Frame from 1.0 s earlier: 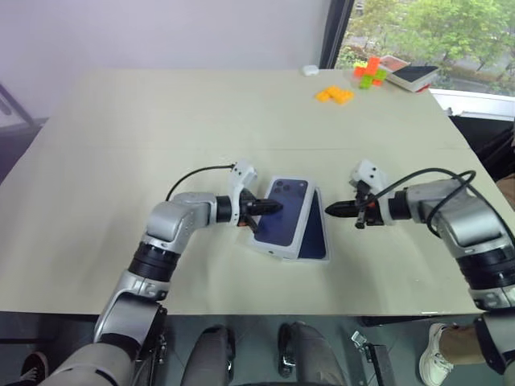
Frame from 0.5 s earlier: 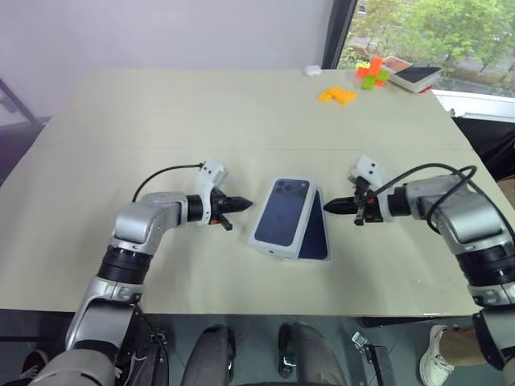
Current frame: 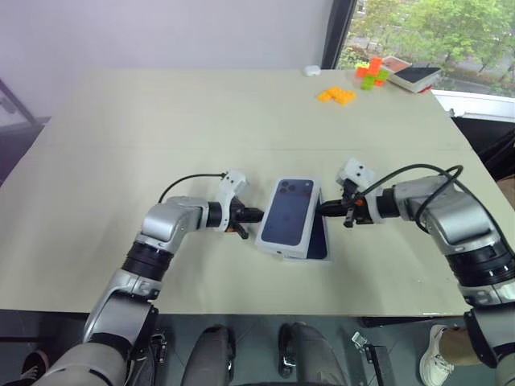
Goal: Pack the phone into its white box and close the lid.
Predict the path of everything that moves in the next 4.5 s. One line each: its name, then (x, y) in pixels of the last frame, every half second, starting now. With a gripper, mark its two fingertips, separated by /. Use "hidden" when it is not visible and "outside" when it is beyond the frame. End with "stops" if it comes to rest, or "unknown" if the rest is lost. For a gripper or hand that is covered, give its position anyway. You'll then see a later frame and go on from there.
white box lid with blue phone picture: (288, 216) (305, 213) (306, 210) (307, 210) (306, 212) (306, 218) (306, 225) stops
left gripper: (266, 215)/(265, 217) (279, 213)/(278, 215) (280, 212)/(279, 215) (281, 212)/(280, 214) (280, 214)/(279, 216) (279, 220)/(278, 222) (277, 222)/(276, 224) (271, 212)/(270, 215) (296, 194)/(295, 197) (286, 231)/(286, 233)
right gripper: (316, 208)/(316, 211) (329, 209)/(330, 211) (341, 211)/(342, 213) (338, 206)/(338, 208) (329, 209)/(330, 211) (329, 217)/(330, 220) (330, 222)/(331, 224) (332, 217)/(333, 219) (314, 198)/(315, 201) (316, 236)/(317, 238)

